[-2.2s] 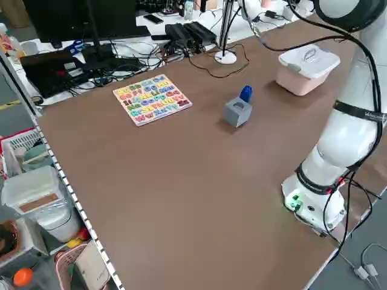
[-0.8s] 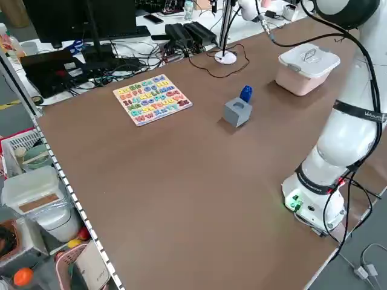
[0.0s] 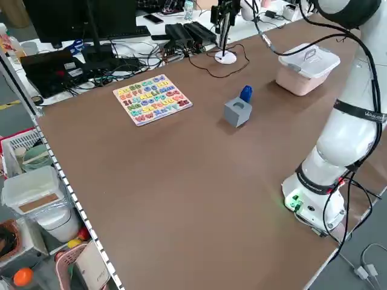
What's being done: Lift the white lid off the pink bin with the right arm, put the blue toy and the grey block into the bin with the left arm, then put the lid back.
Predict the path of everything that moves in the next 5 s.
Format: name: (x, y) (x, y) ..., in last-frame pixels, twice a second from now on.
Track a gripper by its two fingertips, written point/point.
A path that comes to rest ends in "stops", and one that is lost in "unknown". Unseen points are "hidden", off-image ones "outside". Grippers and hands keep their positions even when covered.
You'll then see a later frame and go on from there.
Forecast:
white lid: (309, 60) (309, 60) (309, 60) (308, 60) (308, 59) (307, 59) (306, 59) (307, 53) (309, 47) (315, 40) (324, 33)
robot's left gripper: (231, 25)/(218, 32) (232, 38)/(220, 45) (231, 49)/(222, 57) (231, 53)/(222, 61) (231, 52)/(222, 61) (231, 52)/(222, 61) (231, 52)/(222, 61) (231, 51)/(222, 60) (233, 49)/(224, 57) (247, 54)/(239, 61) (256, 74)/(248, 82)
robot's right gripper: (327, 15)/(310, 11) (321, 36)/(304, 32) (319, 48)/(303, 45) (319, 50)/(303, 47) (317, 52)/(304, 50) (311, 52)/(309, 52) (309, 51)/(308, 51) (308, 48)/(307, 48) (311, 42)/(310, 42) (318, 26)/(317, 26) (321, 19)/(320, 19)

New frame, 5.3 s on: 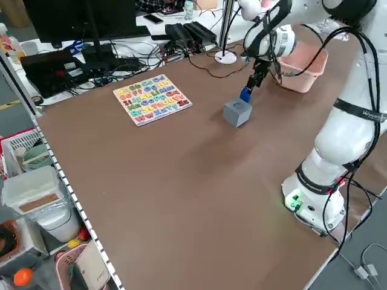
blue toy: (246, 94) (246, 94) (246, 94) (246, 85) (265, 64) (290, 43) (298, 55) hidden hidden hidden hidden
robot's left gripper: (256, 87)/(249, 93) (251, 90)/(243, 96) (249, 92)/(243, 98) (244, 89)/(241, 93) (264, 50)/(261, 54) (296, 38)/(295, 43) (303, 53)/(303, 58) (301, 47)/(301, 55) (279, 43)/(277, 49) (265, 55)/(259, 61) (246, 79)/(235, 84)
robot's right gripper: (324, 18)/(323, 18) (326, 18)/(325, 18) (327, 18)/(326, 18) (332, 14)/(330, 14) (333, 13)/(331, 13) (338, 9)/(337, 9) stops

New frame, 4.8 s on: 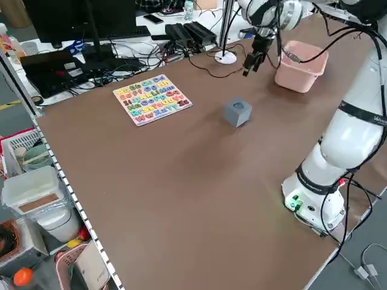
grey block: (238, 112) (238, 112) (237, 112) (237, 112) (237, 113) (236, 114) (234, 114) (232, 115) stops
robot's left gripper: (254, 71)/(245, 76) (242, 91)/(230, 97) (244, 98)/(232, 104) (245, 99)/(233, 105) (242, 102)/(229, 107) (242, 102)/(229, 108) (239, 105)/(227, 111) (239, 105)/(227, 111) (236, 104)/(224, 110) (236, 102)/(226, 109) (239, 101)/(231, 108)

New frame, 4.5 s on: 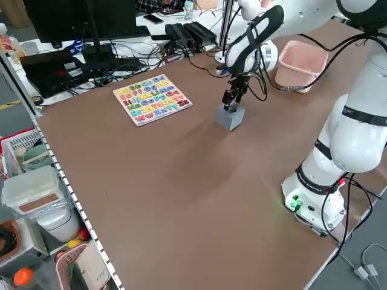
grey block: (230, 116) (230, 114) (230, 111) (233, 103) (250, 73) (279, 49) (293, 47) (293, 56) (293, 64) (293, 68) (293, 68)
robot's left gripper: (236, 102)/(226, 109) (239, 101)/(231, 108) (237, 106)/(233, 109) (236, 95)/(233, 97) (248, 61)/(247, 64) (283, 33)/(283, 36) (300, 39)/(301, 42) (304, 40)/(306, 44) (293, 31)/(295, 41) (264, 23)/(262, 29) (244, 29)/(238, 35)
robot's right gripper: (341, 7)/(340, 7) (341, 7)/(340, 7) (341, 7)/(340, 7) (341, 7)/(340, 7) (341, 7)/(340, 7) (341, 7)/(340, 7) (341, 7)/(340, 7) (341, 7)/(340, 7) (340, 7)/(339, 7) (335, 11)/(333, 11) (322, 31)/(321, 32)

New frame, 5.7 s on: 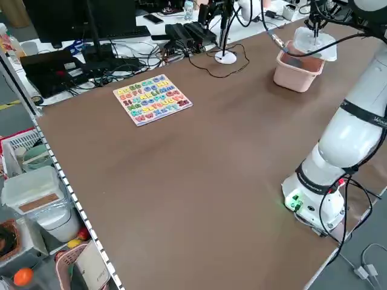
white lid: (315, 43) (311, 48) (306, 52) (303, 55) stops
robot's left gripper: (222, 29)/(207, 34) (231, 17)/(214, 21) (230, 17)/(212, 21) (231, 18)/(214, 22) stops
robot's right gripper: (317, 36)/(315, 36) (309, 46)/(308, 46) (307, 47)/(306, 48) stops

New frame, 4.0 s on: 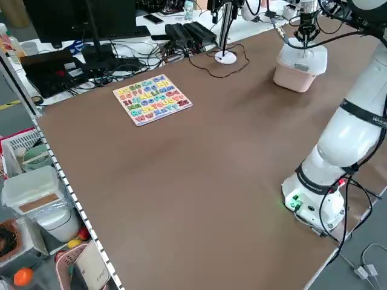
robot's left gripper: (233, 19)/(216, 23) (233, 19)/(216, 23) (233, 19)/(216, 23) (233, 19)/(216, 23) (233, 19)/(216, 23) (233, 18)/(216, 23) (233, 18)/(216, 23) (234, 18)/(216, 23) (234, 18)/(216, 22) (234, 16)/(216, 20) outside/(223, 1)
robot's right gripper: (306, 48)/(304, 48) (306, 48)/(304, 48) (305, 47)/(304, 47) (305, 47)/(304, 47) (305, 47)/(303, 47) (304, 47)/(303, 47) (304, 48)/(303, 48) (305, 48)/(303, 49) (309, 48)/(300, 48) (314, 36)/(301, 38) (322, 10)/(311, 11)

